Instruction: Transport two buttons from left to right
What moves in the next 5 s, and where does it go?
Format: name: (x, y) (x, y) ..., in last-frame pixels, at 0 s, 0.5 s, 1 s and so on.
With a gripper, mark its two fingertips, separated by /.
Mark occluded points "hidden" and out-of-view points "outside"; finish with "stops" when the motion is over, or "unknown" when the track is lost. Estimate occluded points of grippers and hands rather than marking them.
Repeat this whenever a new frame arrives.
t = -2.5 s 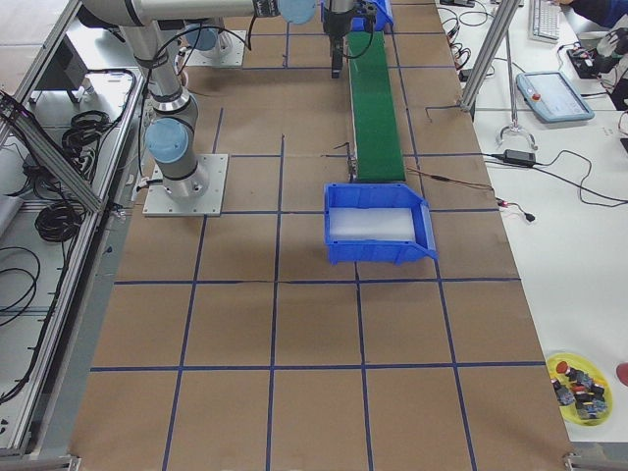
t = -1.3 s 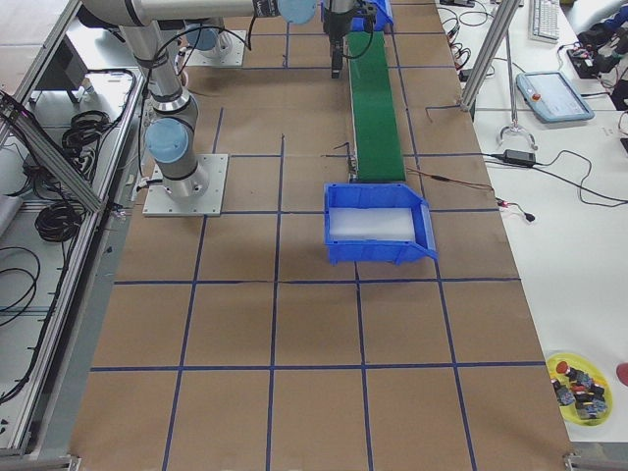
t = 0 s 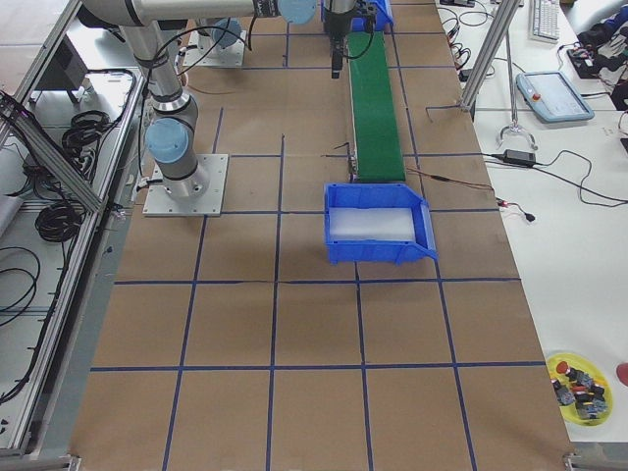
robot's left gripper: outside outside outside outside/(336, 5) (334, 3)/(335, 12) (335, 5)/(336, 15) (337, 7)/(338, 12) outside/(341, 3) outside outside outside

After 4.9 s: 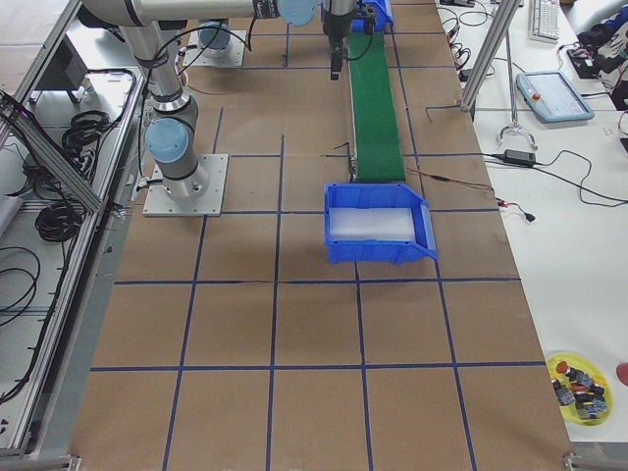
yellow-capped push button: hidden hidden (371, 44) (371, 48) (371, 53) (371, 56) (372, 60) (373, 63) (373, 67) (374, 71) (374, 74)
robot's left gripper: outside (369, 24)/(370, 29) (368, 42)/(369, 48) (369, 33)/(372, 45) (372, 16)/(376, 29) outside/(380, 4) outside outside outside outside outside/(357, 7)

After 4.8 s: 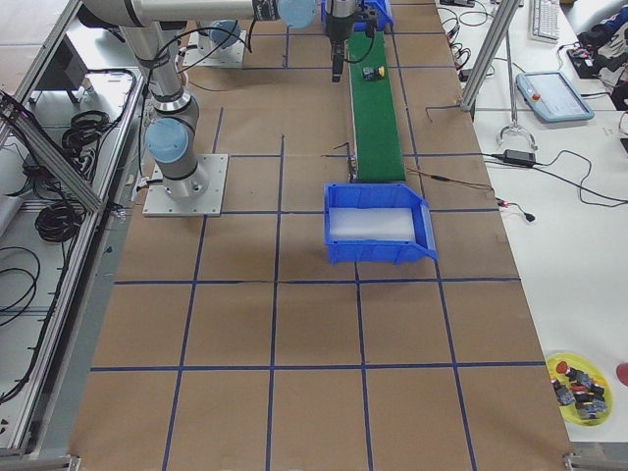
yellow-capped push button: (374, 73) (374, 76) (375, 80) (375, 84) (376, 87) (376, 91) (377, 96) (377, 99) (378, 103) (378, 106) (379, 111)
robot's left gripper: outside/(357, 3) (357, 0)/(357, 11) (357, 3)/(358, 13) (358, 7)/(358, 12) outside/(359, 3) outside outside outside (364, 12)/(364, 16) (365, 27)/(366, 32) (368, 34)/(369, 39)
robot's right gripper: (336, 61)/(336, 81) (336, 61)/(336, 81) (336, 61)/(336, 81) (336, 61)/(336, 81) (336, 61)/(336, 81) (336, 62)/(336, 82) (341, 68)/(340, 89) (359, 82)/(358, 102) (367, 84)/(366, 105) (370, 84)/(368, 104) (367, 88)/(365, 108)

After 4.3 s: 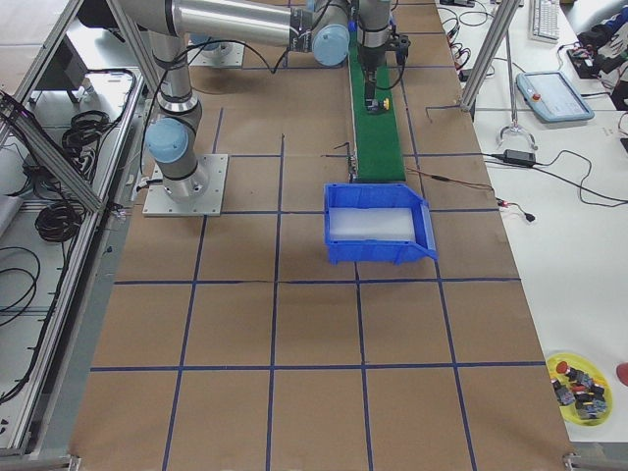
yellow-capped push button: (378, 105) (379, 109) (379, 113) (380, 118) (380, 122) (380, 126) (381, 129) (387, 129) (384, 150) (370, 193) (362, 211)
red-capped push button: hidden hidden hidden hidden hidden hidden (371, 49) hidden hidden (372, 59) (372, 62)
robot's left gripper: (365, 23)/(365, 28) (367, 33)/(368, 38) (370, 33)/(371, 38) (373, 19)/(374, 31) outside/(366, 9) outside outside stops
robot's right gripper: (369, 84)/(368, 104) (369, 85)/(367, 105) (365, 91)/(363, 112) (378, 98)/(376, 119) (386, 110)/(385, 130) (383, 114)/(383, 134) (381, 123)/(380, 140) (390, 124)/(390, 133) (390, 143)/(390, 153) (372, 189)/(372, 202) (361, 207)/(361, 219)

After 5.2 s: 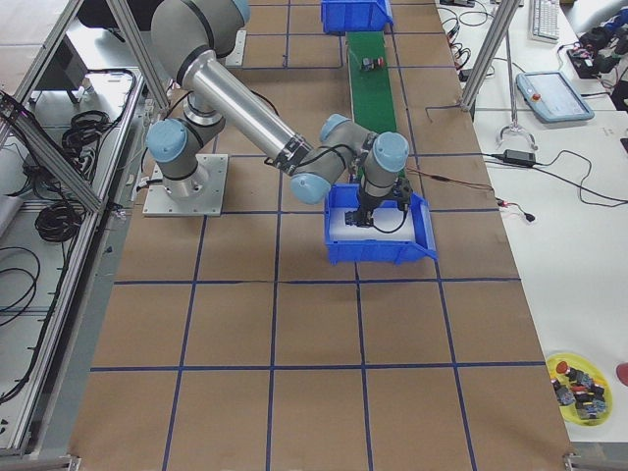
yellow-capped push button: (359, 218) (355, 221) (352, 225) stops
red-capped push button: (372, 64) (373, 67) (373, 71) (374, 74) (374, 78) (375, 82) (375, 86) (376, 90) (377, 94) (378, 97) (378, 101)
robot's right gripper: (361, 213)/(361, 225) (356, 222)/(357, 234) (351, 223)/(351, 235) (353, 215)/(353, 239) (357, 200)/(357, 226) (379, 147)/(378, 172) (383, 91)/(382, 112) (377, 71)/(375, 91) (373, 65)/(372, 84) stops

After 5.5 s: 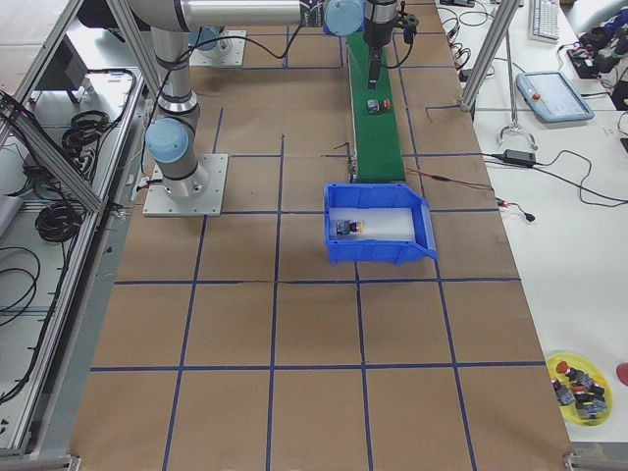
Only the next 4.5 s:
red-capped push button: (379, 105) (379, 110) (380, 115) (380, 119) (381, 123) (381, 128) (382, 132) (383, 136) (394, 152) (401, 162)
robot's right gripper: (372, 69)/(371, 88) (373, 78)/(373, 96) (380, 93)/(380, 111) (383, 99)/(383, 118) (380, 106)/(379, 126) (382, 112)/(382, 132) (380, 125)/(381, 142) (382, 134)/(383, 143) (393, 139)/(394, 148) (402, 176)/(403, 187)

